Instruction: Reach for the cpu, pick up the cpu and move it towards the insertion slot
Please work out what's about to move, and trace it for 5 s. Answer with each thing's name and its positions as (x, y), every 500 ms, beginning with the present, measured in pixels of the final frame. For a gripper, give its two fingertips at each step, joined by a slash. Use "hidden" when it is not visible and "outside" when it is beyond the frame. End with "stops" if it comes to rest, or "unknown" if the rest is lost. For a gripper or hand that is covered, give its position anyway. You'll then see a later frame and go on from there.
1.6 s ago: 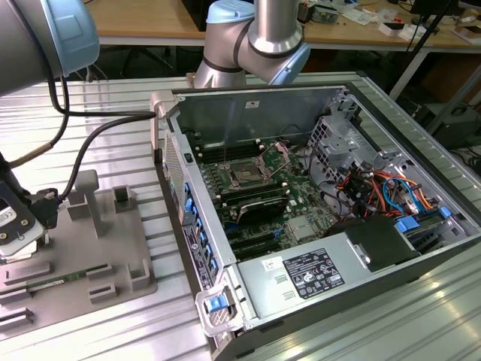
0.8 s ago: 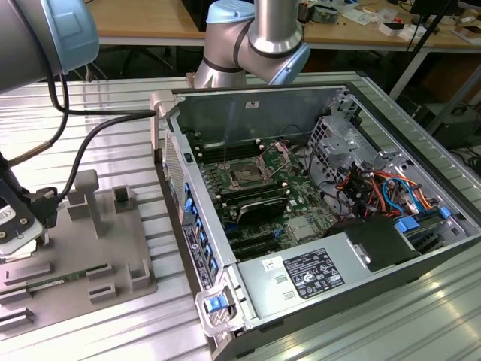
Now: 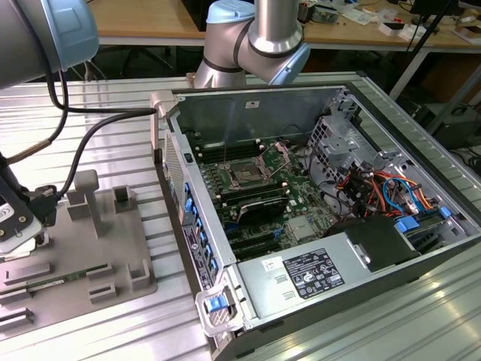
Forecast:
silver square CPU: (20, 245) (19, 245) (18, 244) (18, 243) (17, 242) (17, 242) (17, 241) (16, 240) (15, 239) stops
gripper: (45, 246)/(9, 254) (44, 245)/(8, 254) (43, 244)/(7, 253) (43, 243)/(7, 252) (43, 243)/(6, 251) (42, 242)/(6, 251) (42, 242)/(6, 251) (41, 241)/(5, 250) (41, 239)/(3, 248) stops

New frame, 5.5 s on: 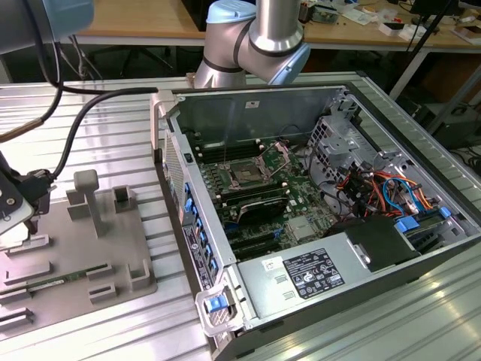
silver square CPU: (12, 235) (11, 233) (10, 232) (8, 230) (7, 227) (5, 225) (3, 223) (1, 219) (0, 216) (0, 211) (0, 208)
gripper: (38, 236)/(0, 244) (37, 234)/outside (36, 233)/outside (35, 232)/outside (34, 230)/outside (32, 227)/outside (31, 225)/outside (29, 223)/outside (27, 219)/outside (25, 216)/outside (23, 213)/outside

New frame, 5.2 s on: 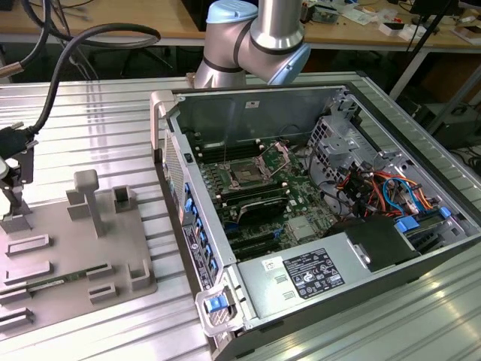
silver square CPU: (0, 207) (0, 204) (0, 200) (0, 197) (0, 196) (0, 196) (0, 196) hidden hidden hidden hidden
gripper: (22, 211)/outside (20, 208)/outside (18, 206)/outside (16, 202)/outside (16, 201)/outside (16, 201)/outside (15, 201)/outside (13, 197)/outside (11, 194)/outside (9, 191)/outside (7, 187)/outside

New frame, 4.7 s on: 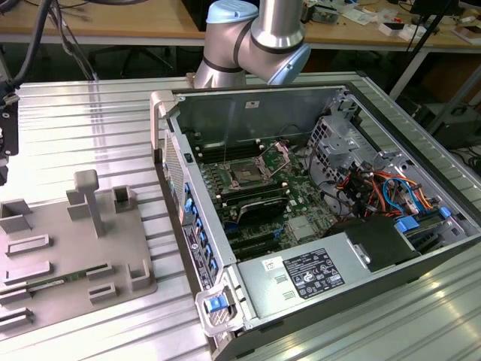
gripper: (8, 190)/outside (6, 186)/outside (4, 183)/outside (1, 179)/outside outside outside outside outside (6, 161)/outside (16, 160)/outside (29, 158)/outside

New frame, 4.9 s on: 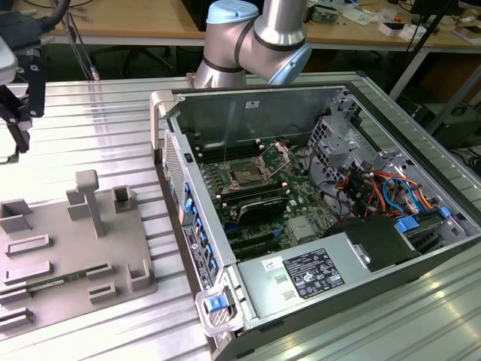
silver square CPU: (0, 150) (5, 148) (11, 147) (20, 146) (28, 145) (37, 144) (47, 143) (57, 142) (66, 141) (71, 140) (75, 140)
gripper: (27, 158)/outside (36, 157)/outside (47, 155)/outside (53, 155)/(5, 162) (60, 154)/(12, 161) (68, 153)/(21, 160) (76, 151)/(29, 158) (85, 150)/(40, 157) (95, 149)/(51, 155) (98, 148)/(54, 155) (99, 148)/(54, 155)

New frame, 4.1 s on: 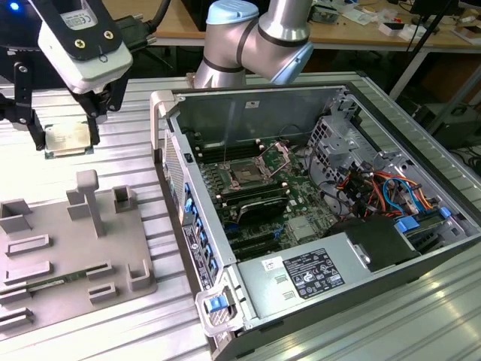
silver square CPU: (68, 141) (72, 140) (76, 140) (80, 139) (83, 139) (90, 138) (99, 137) (107, 136) (115, 135) (123, 134) (132, 133)
gripper: (97, 149)/(52, 155) (98, 148)/(54, 155) (99, 148)/(54, 155) (101, 148)/(57, 155) (107, 147)/(63, 154) (114, 146)/(71, 153) (121, 145)/(79, 152) (130, 144)/(88, 150) (137, 143)/(96, 149) (143, 142)/(104, 148) (152, 141)/(112, 147)

